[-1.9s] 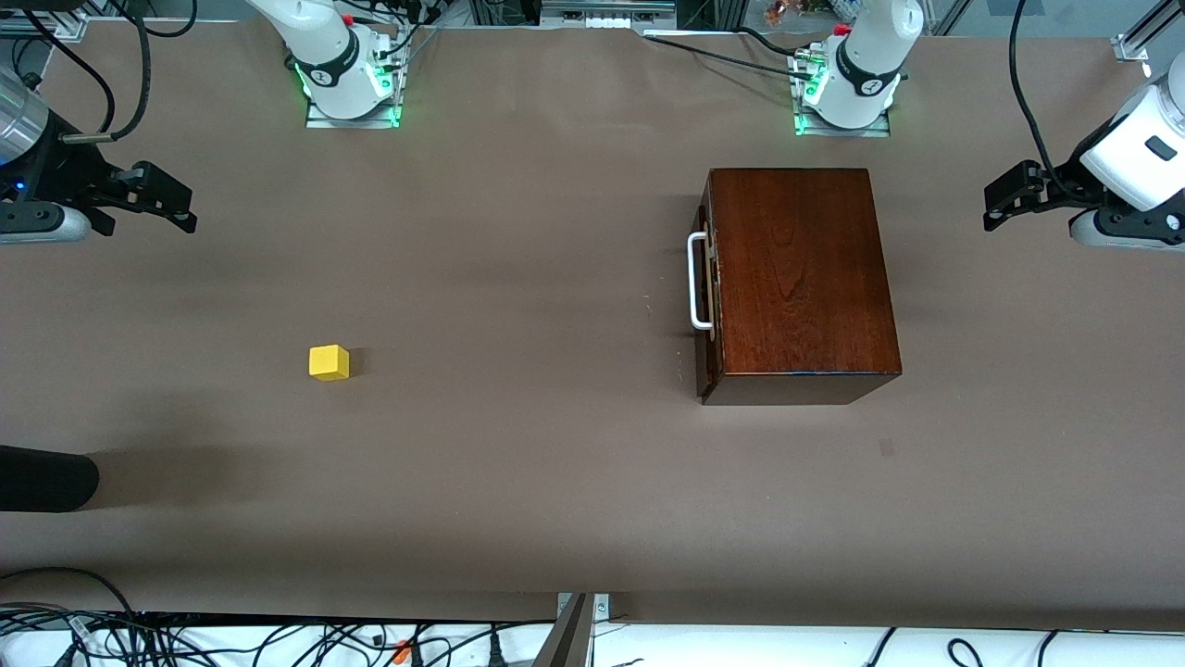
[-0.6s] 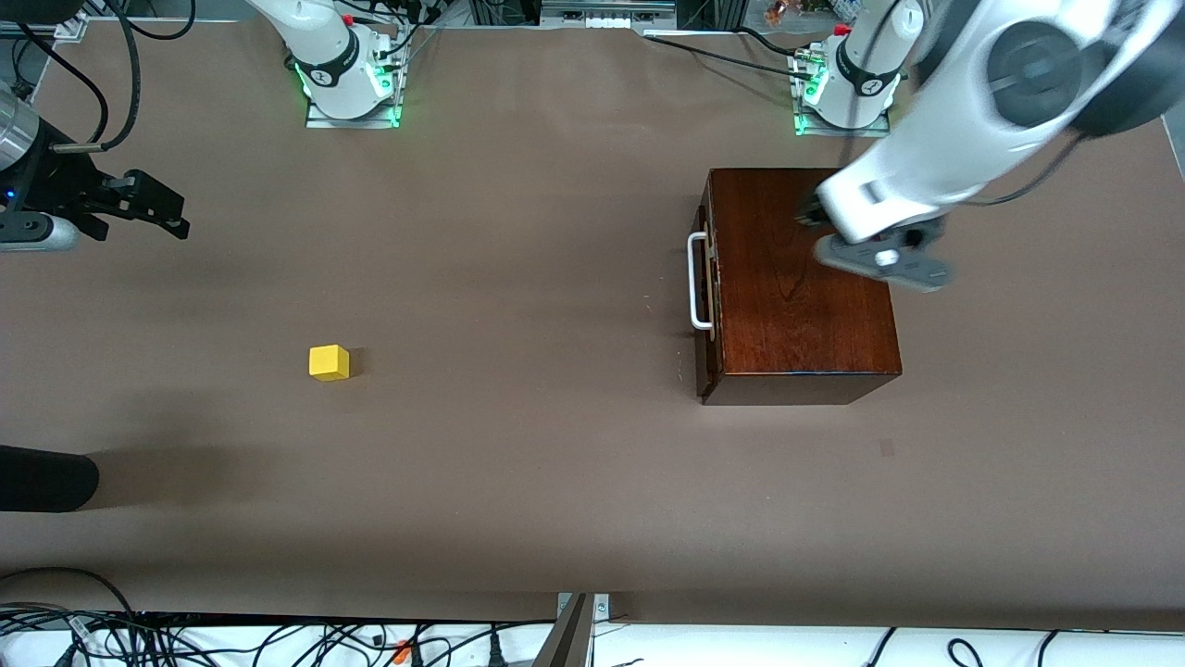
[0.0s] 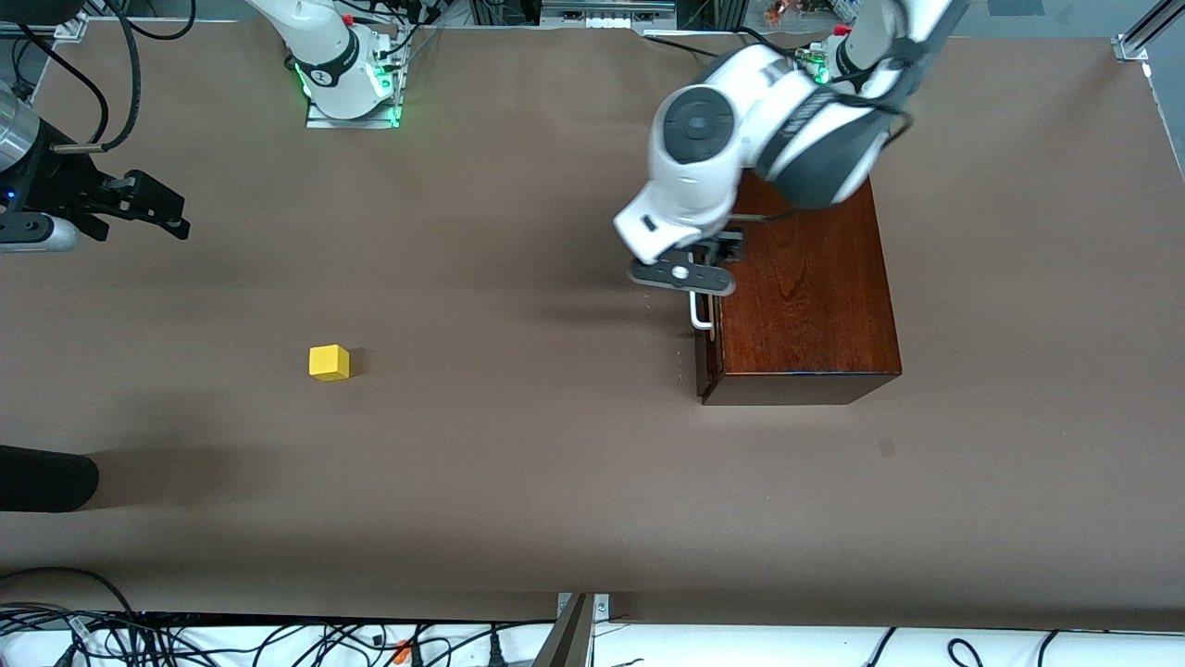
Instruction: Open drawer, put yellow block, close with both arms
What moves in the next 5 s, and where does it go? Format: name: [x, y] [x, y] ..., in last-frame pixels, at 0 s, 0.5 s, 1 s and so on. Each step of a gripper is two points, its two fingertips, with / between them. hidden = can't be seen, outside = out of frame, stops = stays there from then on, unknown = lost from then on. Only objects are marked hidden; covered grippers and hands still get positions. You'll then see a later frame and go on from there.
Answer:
wooden drawer with white handle: [781, 282] [781, 282] [781, 282] [781, 282] [781, 282] [762, 282] [748, 282] [744, 282] [742, 282] [737, 282] [726, 282]
robot's left gripper: [654, 251]/[713, 259] [647, 258]/[701, 264] [649, 260]/[700, 262] [649, 275]/[698, 276] [648, 277]/[697, 277] [621, 276]/[670, 277] [606, 275]/[656, 276] [605, 274]/[656, 276] [604, 274]/[654, 276] [599, 271]/[649, 274] [585, 260]/[634, 265]
robot's right gripper: [109, 234]/[183, 233] [108, 234]/[183, 232] [110, 234]/[185, 232] [125, 237]/[200, 232] [127, 238]/[203, 233] [127, 238]/[203, 233] [160, 283]/[233, 276] [201, 307]/[267, 299] [254, 349]/[311, 342] [280, 343]/[331, 337] [291, 350]/[340, 346]

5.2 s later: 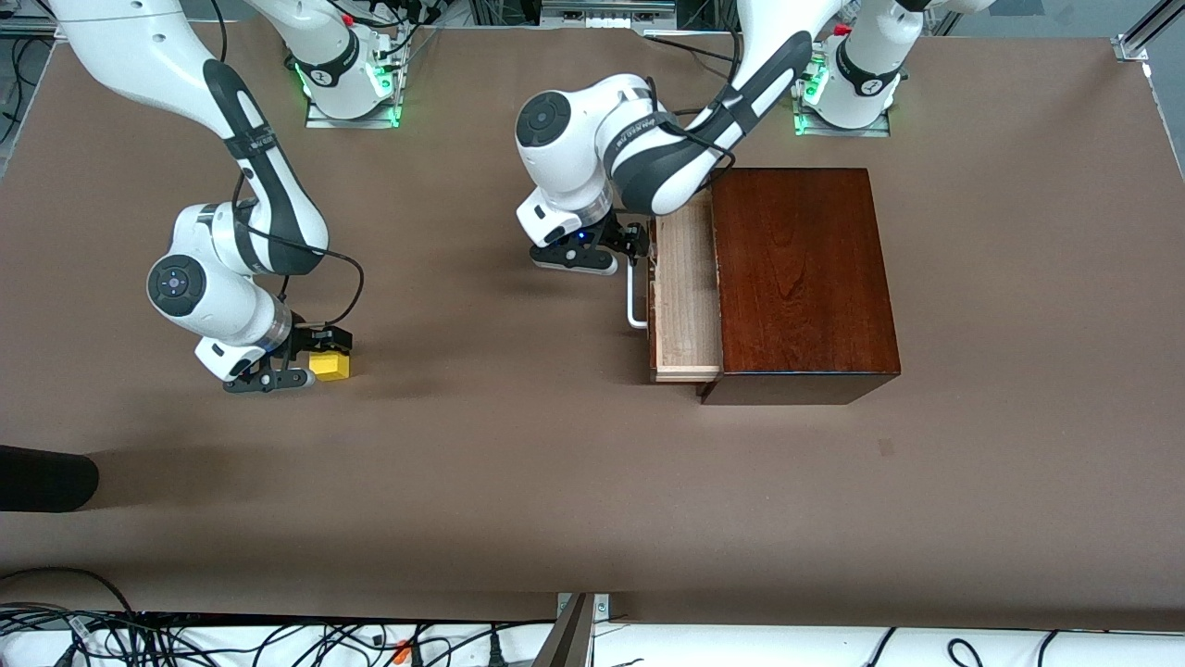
yellow block: [330, 363] [330, 363] [332, 362] [364, 348] [482, 294] [610, 238] [670, 222] [676, 242] [676, 247] stops
robot's left gripper: [584, 253]/[633, 259] [604, 257]/[659, 266] [724, 279]/[795, 279] [885, 272]/[962, 278] [1012, 234]/[1092, 241] [1014, 211]/[1094, 217] [1011, 207]/[1093, 213] [1004, 213]/[1085, 219] [1002, 217]/[1083, 223] [991, 216]/[1071, 224] [989, 218]/[1069, 226]
robot's right gripper: [295, 355]/[343, 351] [302, 361]/[347, 357] [311, 364]/[339, 362] [343, 346]/[373, 338] [462, 291]/[495, 275] [606, 231]/[630, 211] [662, 233]/[677, 210] [666, 254]/[676, 231] [669, 257]/[677, 234] [674, 253]/[680, 230] [673, 263]/[677, 240]

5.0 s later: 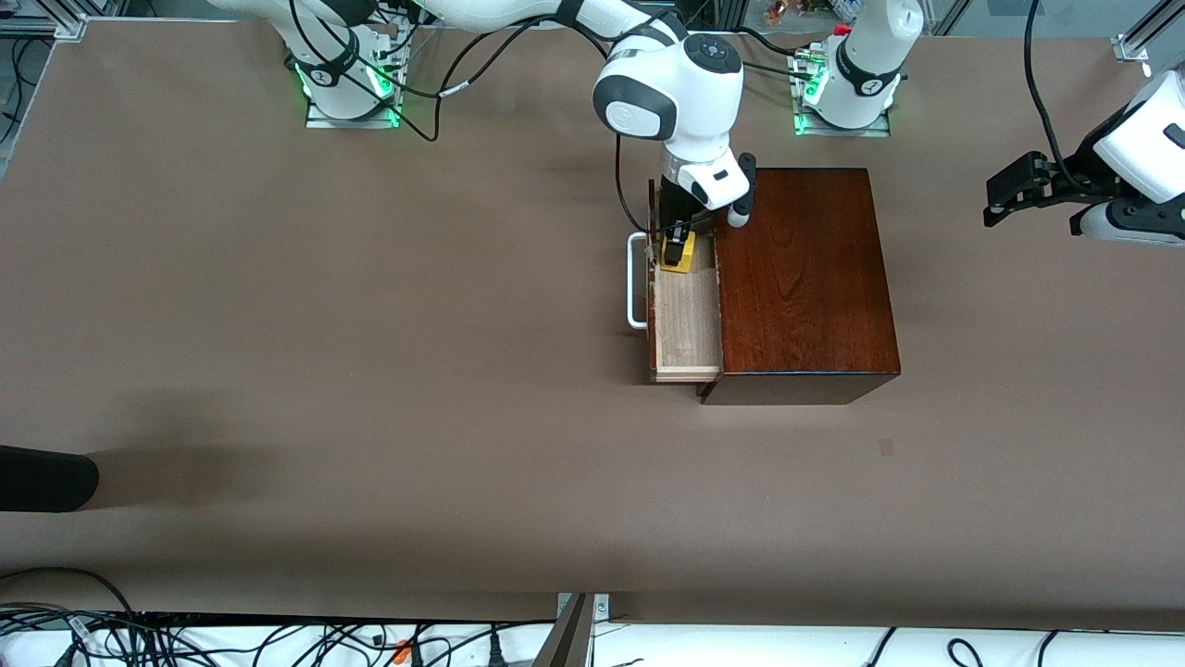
yellow block: [678, 254] [679, 257] [679, 258] [679, 258] [679, 258] [679, 258] [681, 258] [683, 259] [693, 259] [706, 259] [713, 259]
wooden drawer with white handle: [720, 282] [720, 282] [720, 282] [720, 282] [720, 282] [720, 282] [722, 282] [725, 282] [737, 282] [751, 282] [762, 282]
robot's left gripper: [989, 218]/[1069, 226] [979, 216]/[1059, 226] [963, 212]/[1042, 227] [816, 215]/[864, 264] [643, 218]/[666, 276] [588, 219]/[590, 270] [611, 238]/[606, 288] [633, 252]/[627, 302] [649, 251]/[643, 302] [660, 251]/[653, 302] [674, 249]/[668, 302]
robot's right gripper: [673, 263]/[677, 240] [673, 268]/[681, 234] [616, 240]/[645, 193] [366, 282]/[429, 231] [188, 269]/[265, 228] [152, 206]/[229, 184] [142, 220]/[216, 208] [135, 226]/[209, 214] [138, 230]/[213, 218] stops

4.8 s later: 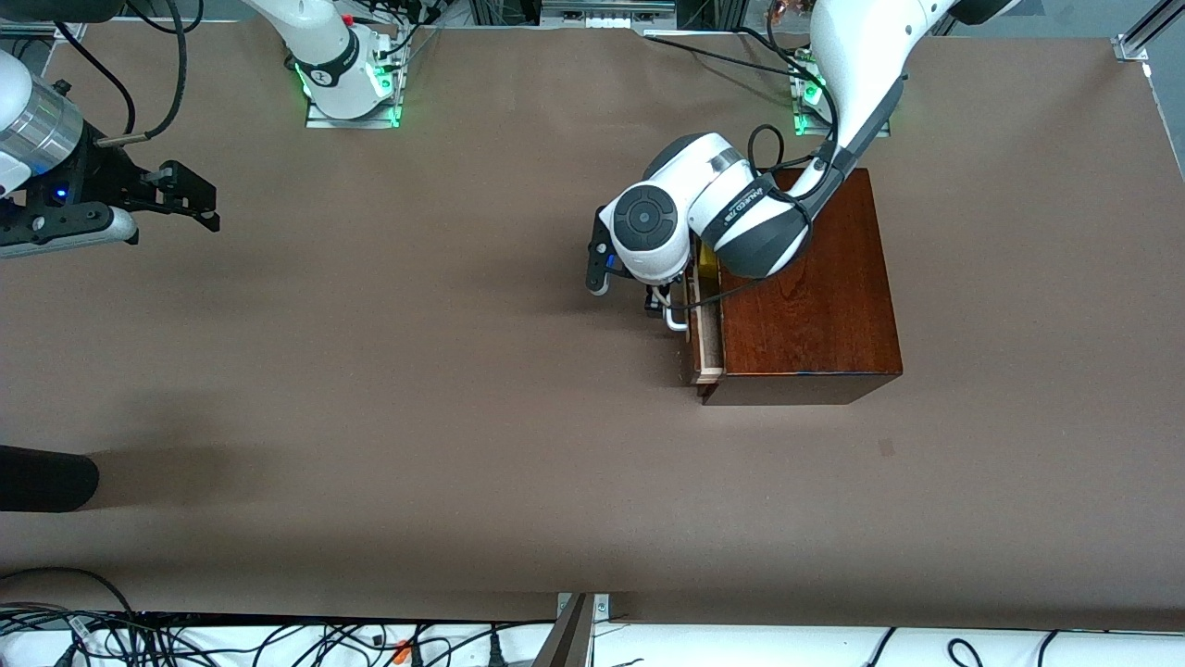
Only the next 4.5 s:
robot's left gripper: [668, 250]/[661, 301] [680, 252]/[675, 305] [681, 253]/[676, 306] [683, 254]/[677, 307] [676, 254]/[675, 309] [681, 220]/[716, 272] [799, 237]/[868, 272] [978, 246]/[1053, 250] [1042, 224]/[1118, 222] [1036, 214]/[1113, 213]

